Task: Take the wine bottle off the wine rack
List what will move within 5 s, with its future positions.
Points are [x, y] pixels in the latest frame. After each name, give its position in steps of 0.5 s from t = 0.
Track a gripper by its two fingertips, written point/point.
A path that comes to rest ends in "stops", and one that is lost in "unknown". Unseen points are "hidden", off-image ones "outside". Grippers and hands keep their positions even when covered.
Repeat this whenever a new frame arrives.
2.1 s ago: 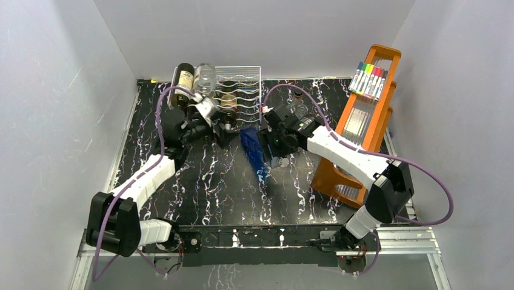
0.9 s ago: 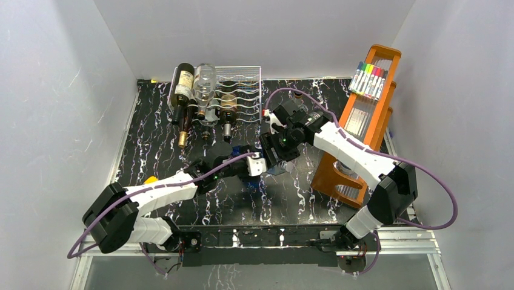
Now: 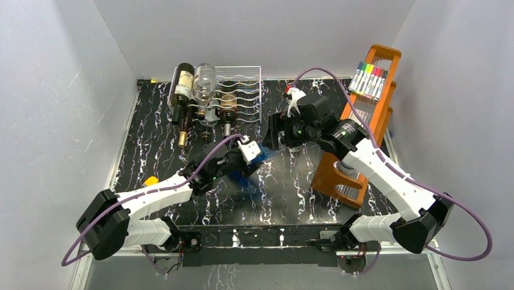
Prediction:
blue square bottle: [252, 163] [250, 159] [252, 159] [279, 160] [292, 156] [295, 150] [297, 145] stops
robot's left gripper: [254, 146]/[263, 161] [252, 143]/[261, 157] [250, 132]/[265, 154] [237, 121]/[258, 141] [227, 117]/[250, 133] [217, 113]/[242, 125] [188, 104]/[214, 107] [182, 110]/[206, 109] [176, 110]/[200, 107] [158, 107]/[183, 101] [158, 109]/[183, 103]
robot's right gripper: [263, 143]/[283, 138] [259, 143]/[274, 139] [260, 143]/[275, 139] [287, 143]/[305, 137] [289, 131]/[308, 126] [290, 127]/[309, 122] [288, 127]/[312, 121] [286, 113]/[312, 106] [238, 110]/[262, 98] [216, 137]/[237, 127] [220, 134]/[239, 130]

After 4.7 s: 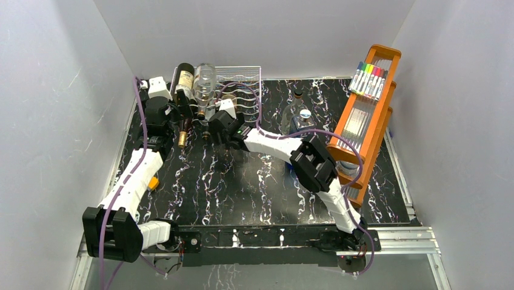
dark wine bottle with brown label: [228, 109] [228, 109] [228, 109] [229, 111] [232, 124] [238, 137] [248, 144] stops
robot's left gripper: [158, 109]/[183, 102] [159, 111]/[183, 104] [160, 110]/[184, 104] [161, 110]/[185, 104] [164, 108]/[188, 103] [196, 108]/[216, 118] [248, 142]/[253, 168] [253, 143]/[258, 168] [252, 141]/[260, 159] [251, 138]/[261, 155] [246, 134]/[259, 150]
robot's right gripper: [219, 137]/[239, 132] [224, 129]/[236, 127] [224, 129]/[233, 129] [226, 131]/[234, 130] [232, 145]/[240, 144] [245, 154]/[252, 152] [263, 158]/[270, 155] [261, 166]/[268, 163] [255, 154]/[270, 149] [250, 140]/[263, 137] [249, 131]/[256, 130]

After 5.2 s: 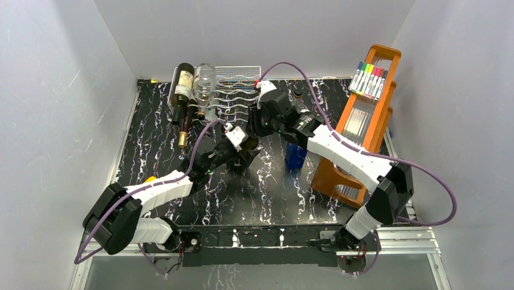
dark wine bottle with brown label: [247, 148] [256, 136] [267, 122] [272, 115] stops
robot's left gripper: [244, 131]/[260, 150] [224, 113]/[245, 128] [193, 108]/[218, 113] [186, 108]/[211, 111] [181, 107]/[206, 109] [179, 102]/[204, 101] [169, 96]/[192, 92] [163, 113]/[181, 109] [177, 111]/[188, 108] [180, 113]/[185, 111] [174, 105]/[178, 101]
robot's right gripper: [247, 128]/[254, 126] [259, 111]/[267, 109] [267, 100]/[274, 99] [269, 100]/[277, 98] [261, 100]/[281, 96] [259, 96]/[282, 90] [268, 115]/[289, 106] [273, 117]/[294, 106] stops

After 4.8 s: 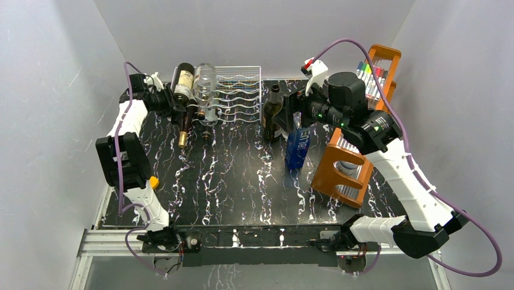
dark wine bottle with cream label: [182, 89] [175, 85] [175, 79] [202, 113] [210, 147] [214, 159] [223, 158] [237, 154] [238, 152] [239, 151] [250, 147]
robot's left gripper: [180, 112]/[184, 110] [175, 102]/[177, 98] [174, 98]/[177, 94] [202, 136]/[205, 132] [208, 166]/[212, 163] [209, 173]/[214, 170] [205, 167]/[217, 162] [193, 141]/[210, 141] [201, 138]/[213, 135] [216, 132]/[220, 132] [224, 121]/[229, 122]
robot's right gripper: [272, 118]/[293, 107] [271, 116]/[292, 106] [263, 117]/[283, 107] [228, 141]/[239, 116] [226, 159]/[223, 134] [219, 170]/[212, 147] [220, 173]/[215, 152] [222, 166]/[228, 146] [225, 158]/[234, 139] [228, 158]/[238, 140] [239, 116]/[260, 99]

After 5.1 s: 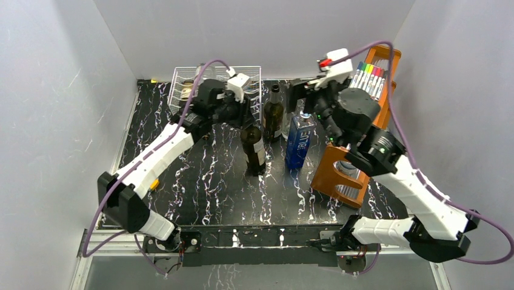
dark wine bottle with cream label: [253, 146] [265, 140] [275, 136] stops
robot's left gripper: [249, 116]/[254, 119] [273, 107]/[278, 111] [280, 105]/[286, 109] [268, 106]/[287, 120] [226, 99]/[249, 109] [177, 124]/[192, 116] [196, 119]/[203, 111] [204, 111]/[208, 104] [207, 108]/[210, 102] [209, 106]/[210, 100] [205, 109]/[206, 103]
robot's right gripper: [285, 85]/[317, 76] [305, 92]/[338, 86] [304, 95]/[336, 89] [303, 97]/[334, 90] [284, 102]/[313, 92] [237, 128]/[258, 114] [226, 141]/[246, 127] [227, 139]/[247, 125] [227, 139]/[247, 124] [229, 137]/[249, 123] [230, 136]/[251, 121]

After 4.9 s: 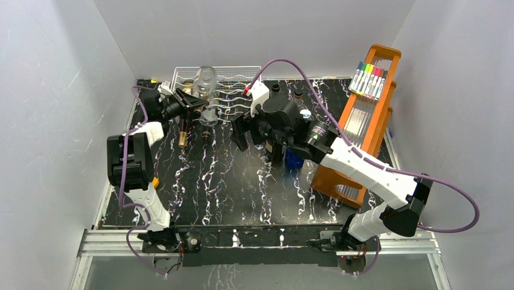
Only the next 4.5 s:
clear glass bottle: [204, 87] [206, 92] [212, 110] [224, 148] [229, 169] [234, 175] [238, 175] [250, 172] [266, 168] [280, 164]
robot's left gripper: [206, 106]/[207, 101] [205, 111]/[206, 106] [203, 129]/[206, 124] [206, 160]/[211, 157] [209, 155]/[215, 155] [224, 154]/[224, 154] [209, 150]/[220, 152] [200, 146]/[215, 147] stops
robot's right gripper: [230, 137]/[251, 122] [230, 135]/[251, 121] [232, 139]/[250, 119] [217, 160]/[222, 136] [215, 173]/[219, 150] [215, 168]/[225, 149] [223, 158]/[228, 150] [243, 155]/[250, 147] [264, 144]/[273, 139] [266, 143]/[282, 133]

